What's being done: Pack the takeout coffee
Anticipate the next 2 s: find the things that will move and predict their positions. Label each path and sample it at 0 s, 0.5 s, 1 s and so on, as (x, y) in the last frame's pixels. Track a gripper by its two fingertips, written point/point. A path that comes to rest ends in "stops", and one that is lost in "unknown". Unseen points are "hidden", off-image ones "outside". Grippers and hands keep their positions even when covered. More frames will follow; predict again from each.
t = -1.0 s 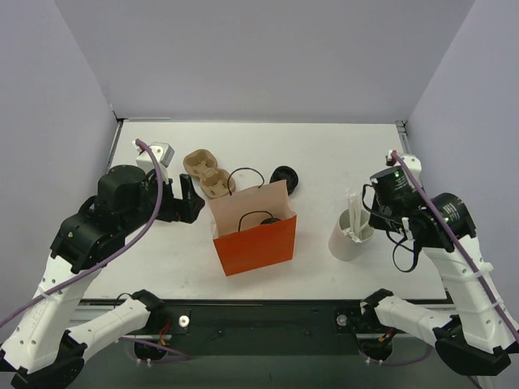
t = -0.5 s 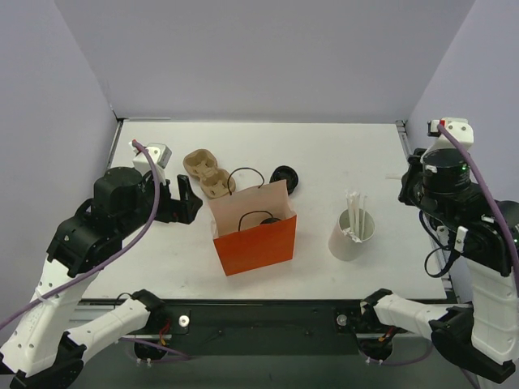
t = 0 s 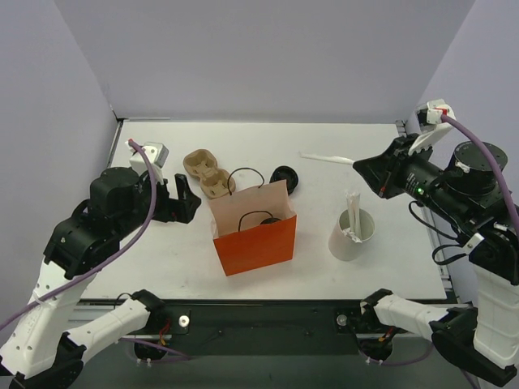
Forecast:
white paper-wrapped straw: (328, 159) (287, 189) (253, 203) hidden hidden
robot's right gripper: (353, 162)/(353, 162) (318, 186)/(318, 186) (276, 190)/(277, 189) (289, 180)/(312, 177) (319, 177)/(348, 179)

